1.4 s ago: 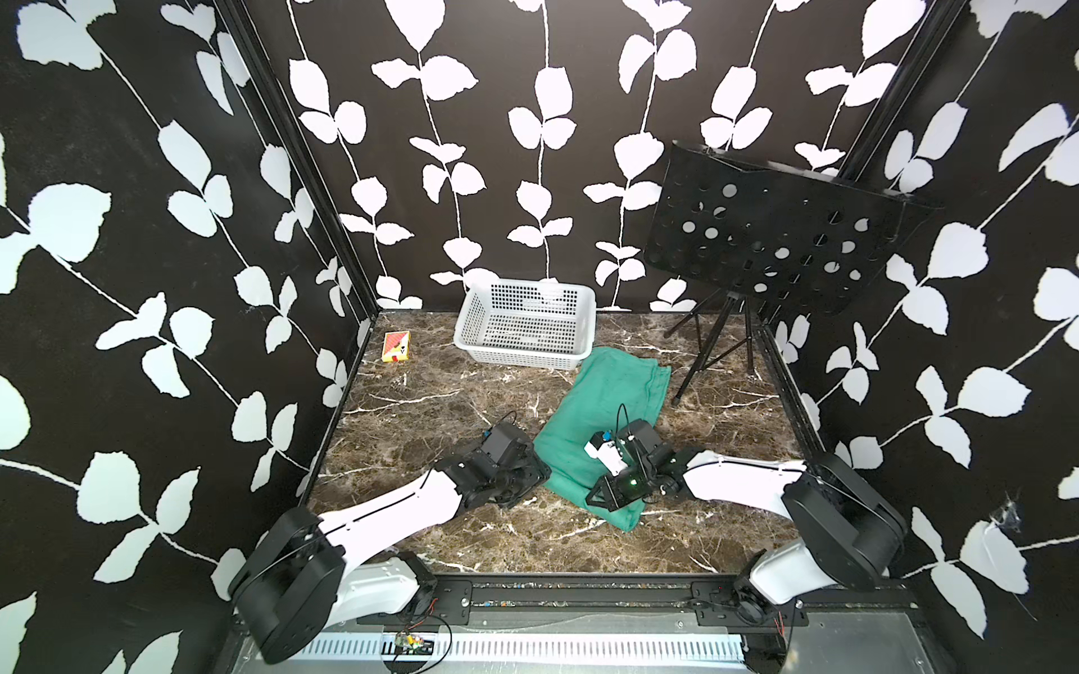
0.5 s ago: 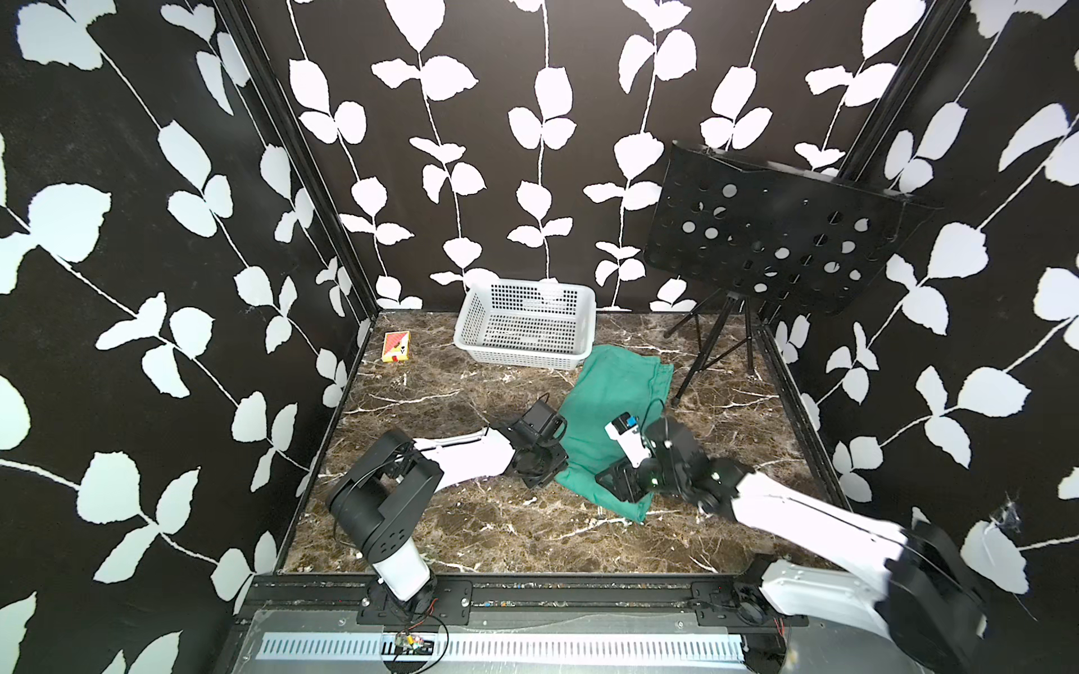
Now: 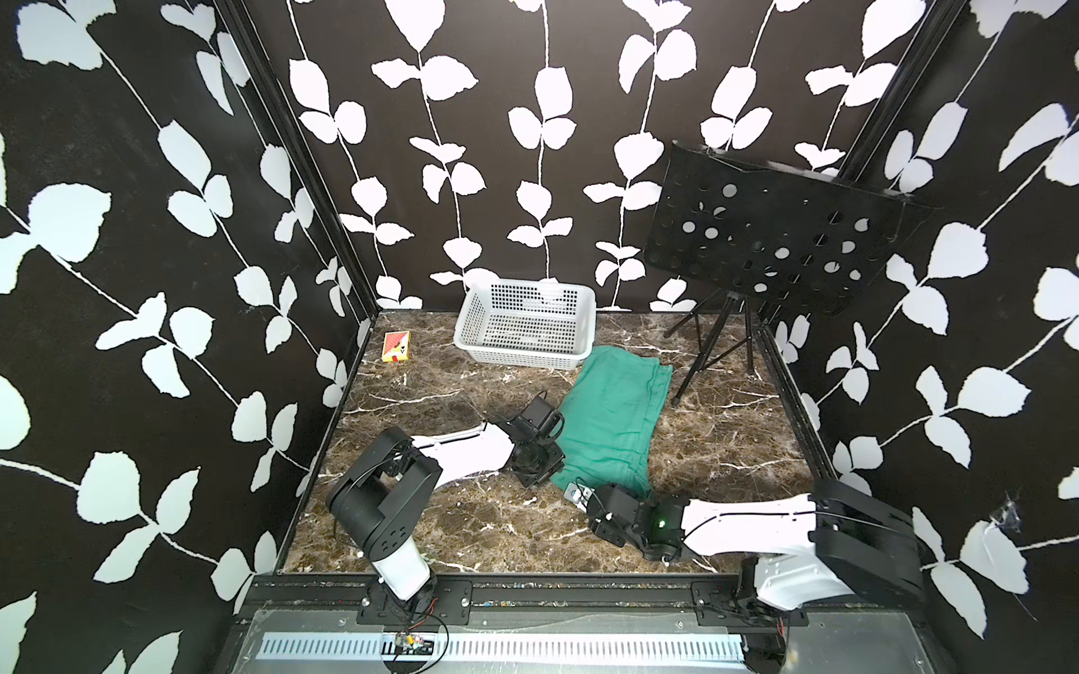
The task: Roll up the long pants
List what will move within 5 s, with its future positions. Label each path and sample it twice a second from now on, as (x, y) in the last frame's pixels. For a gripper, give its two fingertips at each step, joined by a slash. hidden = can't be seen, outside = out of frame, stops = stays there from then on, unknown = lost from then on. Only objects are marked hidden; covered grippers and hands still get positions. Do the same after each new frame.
robot's left gripper: (551, 476)/(559, 468) (541, 478)/(559, 460) (538, 481)/(562, 458) (537, 483)/(561, 458) (542, 481)/(563, 458) (558, 465)/(560, 462) (557, 467)/(559, 464) (553, 470)/(558, 463) (533, 470)/(554, 446) (531, 477)/(554, 456) (550, 473)/(568, 457)

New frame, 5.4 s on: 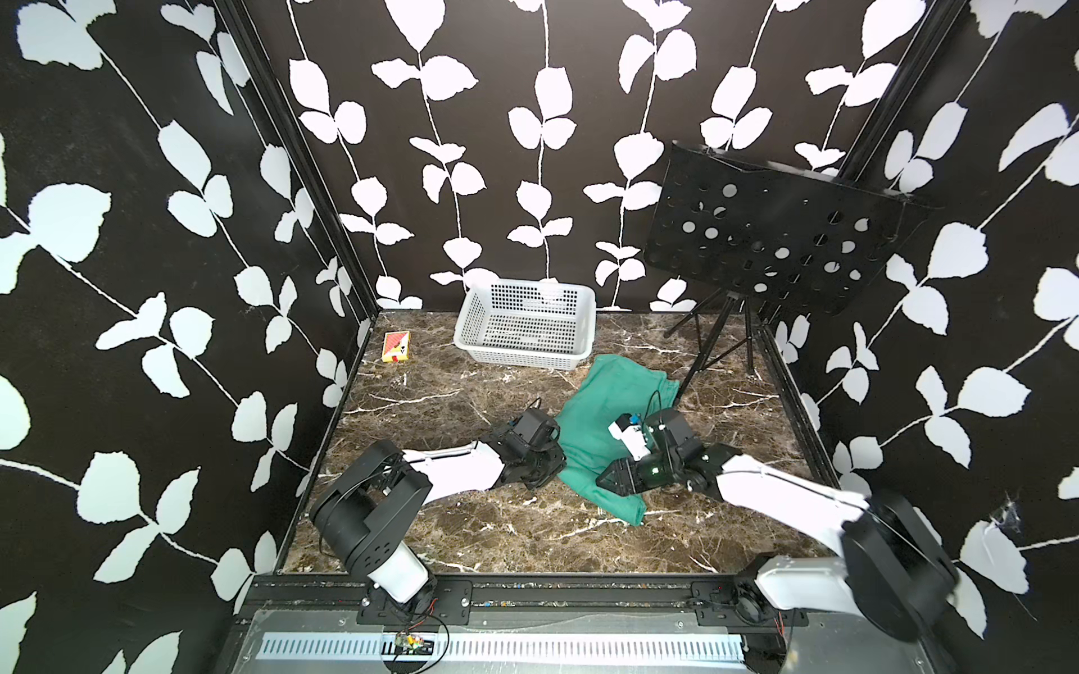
robot's left gripper: (559, 467)/(564, 462) (552, 475)/(556, 470) (542, 477)/(551, 465) (531, 472)/(551, 451) (525, 478)/(550, 456) (535, 478)/(557, 458) (547, 467)/(560, 454) (552, 468)/(562, 457) (551, 468)/(561, 457) (532, 464)/(551, 444) (520, 474)/(544, 454)
robot's right gripper: (597, 484)/(610, 481) (591, 517)/(602, 490) (592, 496)/(594, 490) (586, 499)/(590, 496) (586, 500)/(590, 498) (588, 497)/(591, 497) (589, 495)/(593, 495) (590, 483)/(610, 466) (585, 499)/(594, 482) (587, 489)/(589, 485) (583, 490)/(585, 488)

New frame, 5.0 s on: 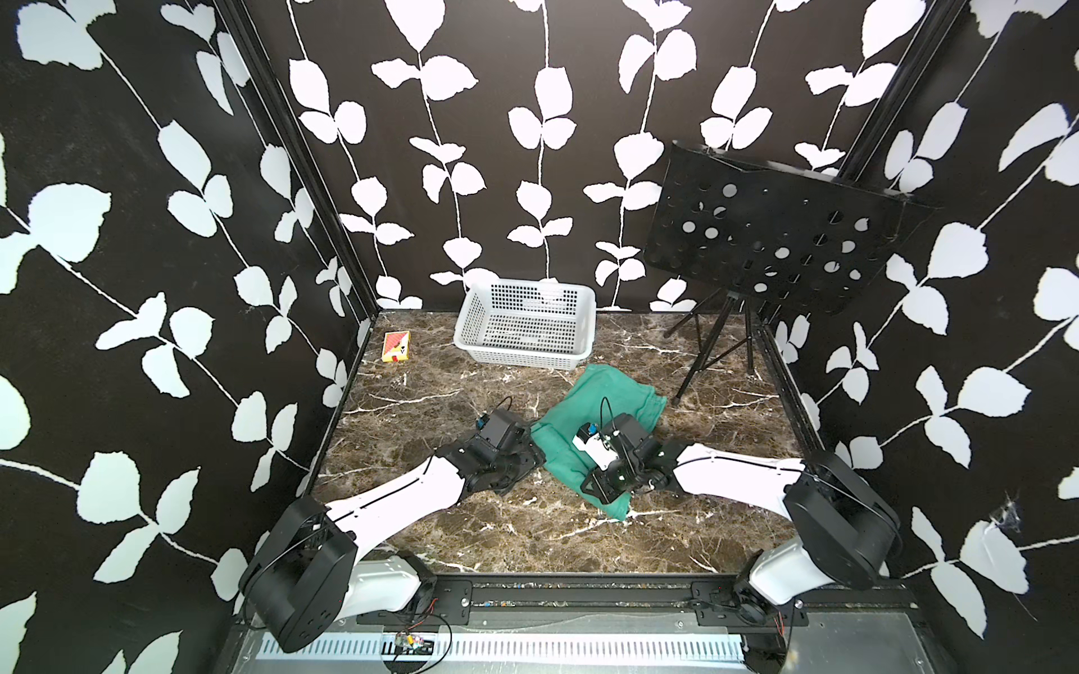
green long pants: (600, 435) (600, 436) (602, 436) (602, 438) (602, 438) (601, 438) (597, 438) (592, 438) (589, 439) (586, 442) (580, 445)
robot's left gripper: (520, 474)/(544, 454) (535, 472)/(559, 451) (538, 460)/(558, 443) (543, 453)/(546, 451) (546, 460)/(548, 458) (545, 461)/(548, 458) (540, 462)/(543, 459) (514, 468)/(535, 450) (519, 475)/(541, 458) (538, 455)/(554, 443) (528, 461)/(530, 459)
robot's right gripper: (583, 490)/(585, 488) (579, 490)/(581, 489) (579, 489)/(581, 489) (581, 489)/(584, 488) (585, 503)/(601, 482) (580, 515)/(590, 493) (588, 493)/(589, 491) (588, 491)/(590, 489) (581, 490)/(583, 489) (582, 489)/(584, 488) (572, 495)/(574, 495)

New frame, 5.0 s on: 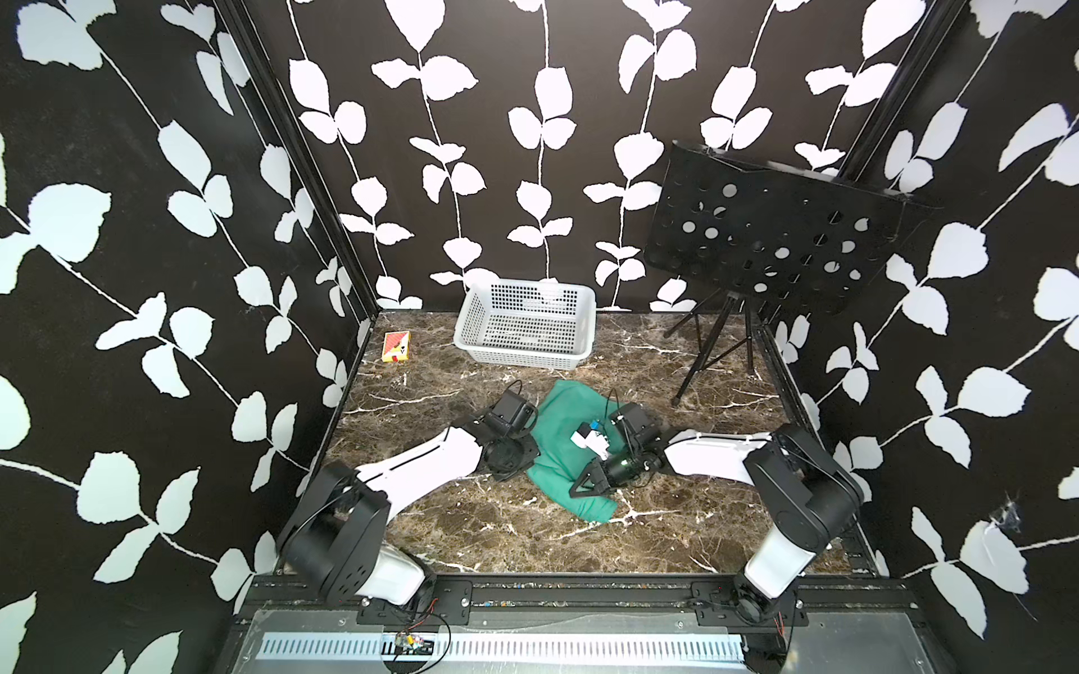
green long pants: (580, 445) (578, 444) (577, 443) (576, 442) (573, 437) (568, 439) (560, 450) stops
robot's left gripper: (528, 461)/(530, 459) (526, 470)/(529, 468) (531, 470)/(534, 468) (532, 471)/(534, 469) (532, 470)/(534, 468) (510, 471)/(528, 451) (506, 483)/(527, 459) (506, 484)/(530, 459) (518, 478)/(529, 467) stops
robot's right gripper: (572, 495)/(574, 495) (584, 481)/(599, 475) (574, 516)/(584, 488) (565, 511)/(572, 485) (567, 484)/(569, 481) (559, 485)/(562, 480) (548, 498)/(550, 495) (552, 491)/(554, 490) (554, 485)/(562, 483) (563, 497)/(576, 471) (559, 507)/(564, 476)

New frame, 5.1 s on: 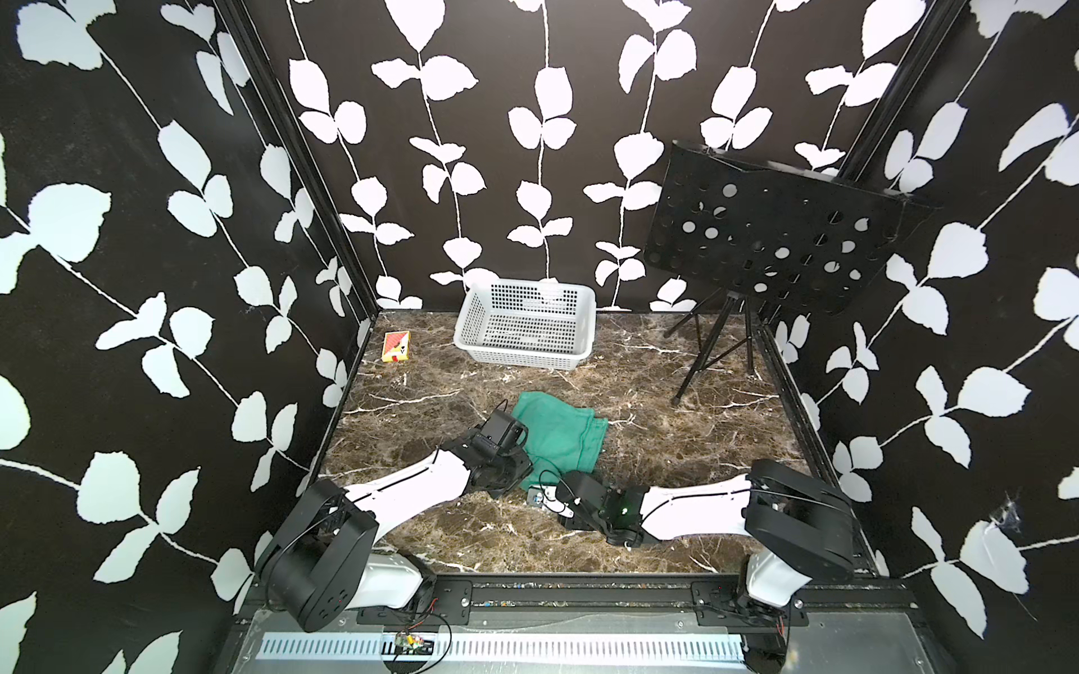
robot's left gripper: (519, 479)/(530, 468) (498, 474)/(525, 445) (501, 487)/(527, 460) (521, 468)/(530, 458) (523, 467)/(531, 458) (515, 473)/(531, 455) (503, 475)/(530, 446) (518, 472)/(543, 446) (531, 466)/(551, 446) (531, 466)/(553, 444) (508, 471)/(535, 439)
robot's right gripper: (559, 502)/(564, 478) (557, 496)/(560, 487) (549, 502)/(552, 496) (551, 494)/(560, 485) (547, 497)/(558, 463) (552, 484)/(555, 475) (549, 476)/(553, 470) (557, 473)/(560, 471) (564, 462)/(587, 441) (563, 492)/(577, 464) (562, 482)/(570, 468)

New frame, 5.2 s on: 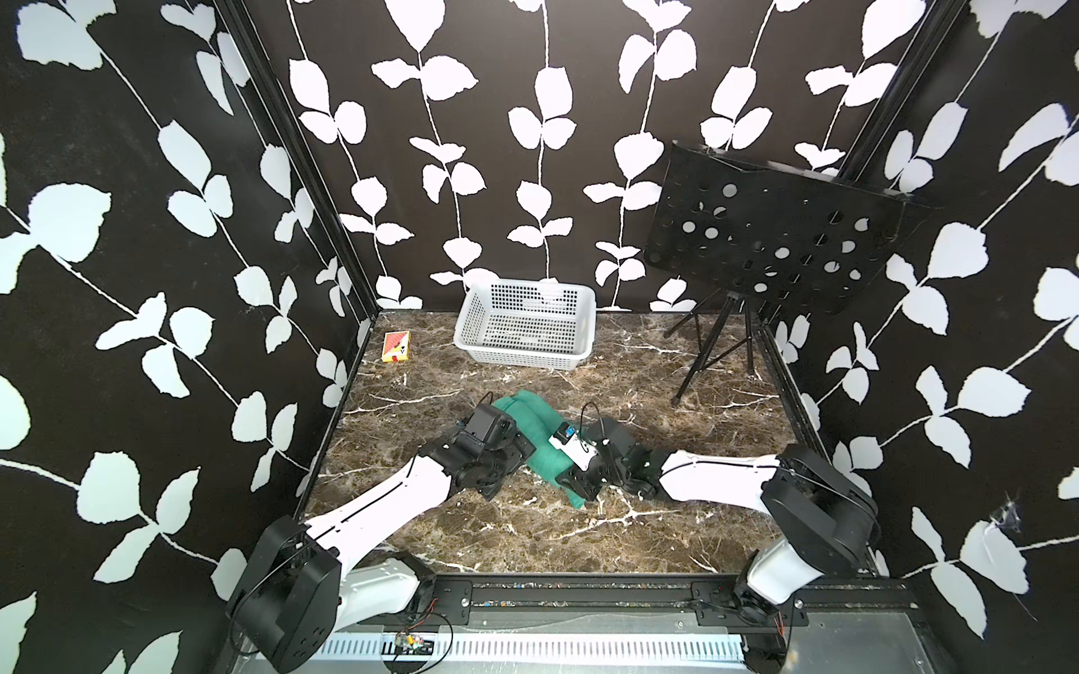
green long pants: (545, 445) (547, 448) (559, 440) (565, 435) (569, 429) stops
robot's left gripper: (506, 478)/(533, 447) (520, 475)/(546, 444) (542, 461)/(568, 432) (558, 453)/(585, 427) (564, 440)/(581, 422) (542, 345)/(555, 323) (531, 390)/(550, 365) (552, 378)/(576, 361) (558, 367)/(577, 358) (573, 368)/(574, 368) (544, 407)/(544, 407)
robot's right gripper: (556, 482)/(564, 470) (557, 481)/(563, 476) (590, 442)/(613, 443) (628, 437)/(660, 438) (638, 434)/(671, 436) (640, 435)/(672, 437) (627, 420)/(652, 423) (616, 408)/(635, 411) (626, 419)/(646, 422) (627, 419)/(644, 422) (597, 428)/(608, 428)

